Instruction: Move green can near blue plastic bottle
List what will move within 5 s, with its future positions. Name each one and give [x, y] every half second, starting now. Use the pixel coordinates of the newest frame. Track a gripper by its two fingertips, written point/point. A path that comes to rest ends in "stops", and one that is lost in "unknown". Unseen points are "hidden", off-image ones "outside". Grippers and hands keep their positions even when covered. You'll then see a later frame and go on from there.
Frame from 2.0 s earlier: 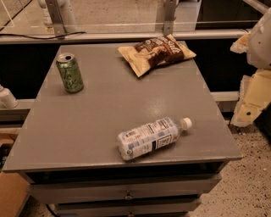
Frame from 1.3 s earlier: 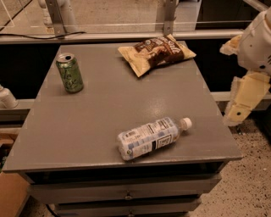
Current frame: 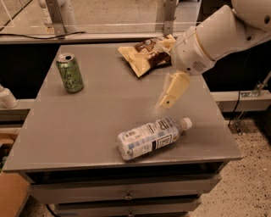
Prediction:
green soda can: [70, 73] [70, 73] [70, 73] [70, 73] [70, 73] [70, 73] [70, 73] [68, 74] [61, 77] [64, 76] [75, 72]
robot gripper: [160, 108]/[156, 47] [151, 106]/[147, 48] [141, 103]/[139, 48] [125, 98]/[126, 51] [106, 96]/[114, 56] [86, 90]/[97, 54] [66, 87]/[79, 50] [54, 88]/[66, 54] [47, 86]/[57, 62] [53, 83]/[62, 63] [63, 80]/[72, 59]

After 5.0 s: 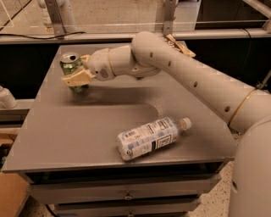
green soda can: [75, 72] [95, 73] [119, 78] [142, 82] [163, 83] [178, 88] [185, 98] [184, 102] [184, 103] stops
plastic bottle with blue label: [152, 138] [152, 138] [152, 138] [152, 138] [152, 138] [152, 138] [152, 138] [154, 139] [154, 139] [154, 142] [155, 149]
robot gripper: [63, 80]/[72, 59] [84, 80]/[94, 60] [108, 85]/[119, 64] [130, 89]/[141, 68] [151, 89]/[164, 69] [165, 95]/[179, 74] [171, 105]/[187, 84] [171, 109]/[187, 88] [171, 111]/[188, 89] [173, 117]/[189, 89] [179, 137]/[191, 89]

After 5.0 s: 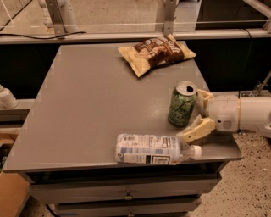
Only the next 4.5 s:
robot gripper: [179, 137]/[191, 89] [181, 139]/[193, 92] [188, 139]/[199, 93] [196, 136]/[208, 90] [206, 125]/[221, 78] [201, 130]/[214, 84] [194, 137]/[201, 92] [202, 132]/[207, 84] [209, 126]/[214, 75] [228, 116]/[240, 57]

